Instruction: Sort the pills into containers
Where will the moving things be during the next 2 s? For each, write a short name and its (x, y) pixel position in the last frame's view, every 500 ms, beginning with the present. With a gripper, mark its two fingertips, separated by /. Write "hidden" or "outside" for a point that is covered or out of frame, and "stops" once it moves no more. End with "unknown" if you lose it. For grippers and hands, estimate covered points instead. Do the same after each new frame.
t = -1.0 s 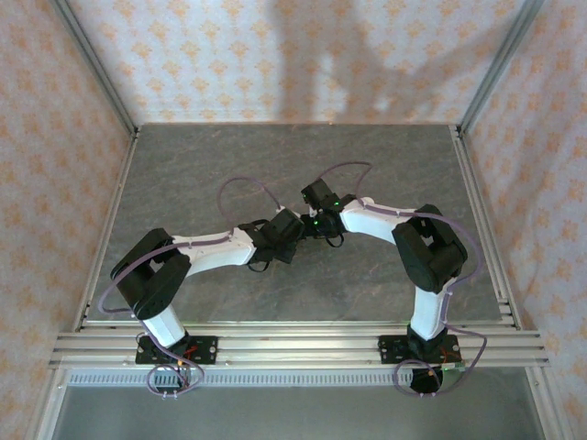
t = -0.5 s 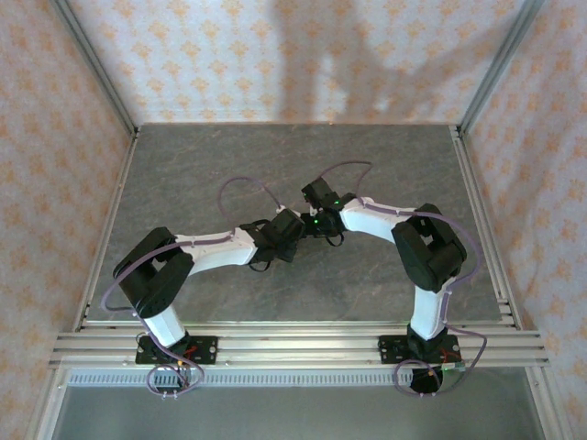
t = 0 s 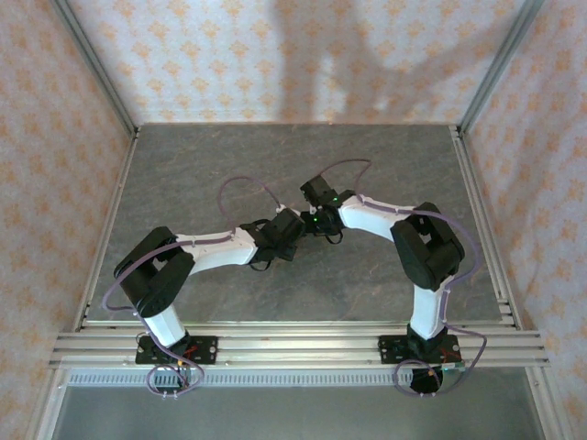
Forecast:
robot's left gripper: (283, 241)/(288, 243) (277, 212)/(294, 219) (218, 176)/(256, 180) (165, 188)/(203, 183) (168, 215)/(202, 210)
robot's right gripper: (299, 231)/(319, 229) (294, 206)/(315, 206) (344, 154)/(373, 162) (409, 167)/(440, 185) (411, 192)/(442, 206)

